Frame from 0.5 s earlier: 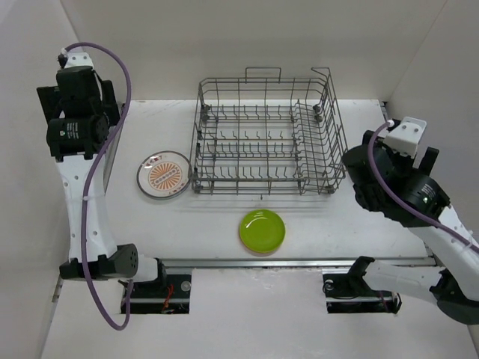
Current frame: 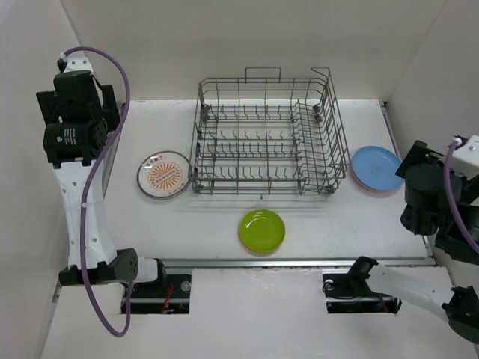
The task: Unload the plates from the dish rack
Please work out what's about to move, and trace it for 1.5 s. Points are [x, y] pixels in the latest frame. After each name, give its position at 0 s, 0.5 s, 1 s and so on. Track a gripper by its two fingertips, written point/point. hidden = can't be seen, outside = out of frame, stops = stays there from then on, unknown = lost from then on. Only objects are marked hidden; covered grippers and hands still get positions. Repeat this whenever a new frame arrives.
robot's left gripper: [62, 125]/[103, 119] [66, 127]/[107, 122] [67, 130]/[108, 124] [71, 130]/[112, 125]
robot's right gripper: [420, 152]/[462, 170] [417, 156]/[459, 172] outside outside

